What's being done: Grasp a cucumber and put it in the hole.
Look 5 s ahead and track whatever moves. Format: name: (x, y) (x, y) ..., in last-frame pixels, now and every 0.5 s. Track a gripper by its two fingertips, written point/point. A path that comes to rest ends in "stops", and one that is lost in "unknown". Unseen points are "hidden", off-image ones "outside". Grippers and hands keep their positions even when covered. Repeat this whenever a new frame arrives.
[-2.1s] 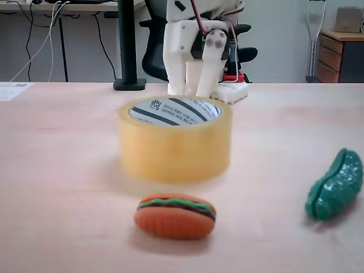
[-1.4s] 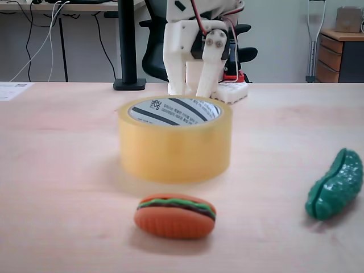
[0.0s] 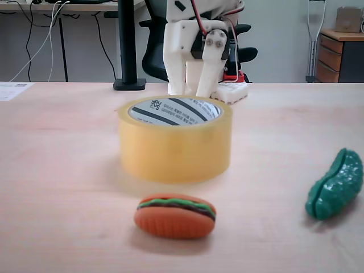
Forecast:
white robot gripper: (181, 117)/(190, 116) (181, 117)/(190, 116) (179, 98)/(187, 97) (179, 58)/(188, 56) (182, 26)/(195, 24) outside (258, 61)/(315, 53) (268, 109)/(354, 95) (269, 148)/(363, 136) (270, 173)/(363, 168) (274, 183)/(363, 184)

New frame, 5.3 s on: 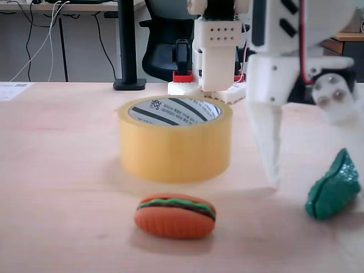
green toy cucumber: (336, 185) (333, 185) (325, 183) (318, 170) (310, 153) (281, 112) (225, 42) (185, 9) (166, 44) (173, 132) (173, 135)
white robot gripper: (276, 189)/(363, 193) (285, 193)/(362, 208) (296, 196)/(347, 208) (296, 189)/(333, 198) (291, 176)/(320, 183) (261, 135)/(288, 140) (202, 68)/(227, 68) (161, 31)/(182, 30) (137, 18)/(163, 12) outside outside

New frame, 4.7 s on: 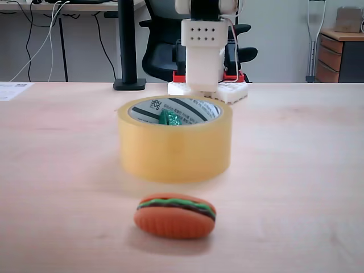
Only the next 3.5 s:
white robot gripper: outside outside outside (185, 68)/(224, 67) (185, 81)/(221, 80) (185, 98)/(214, 97) (185, 110)/(207, 109) (185, 117)/(202, 116)

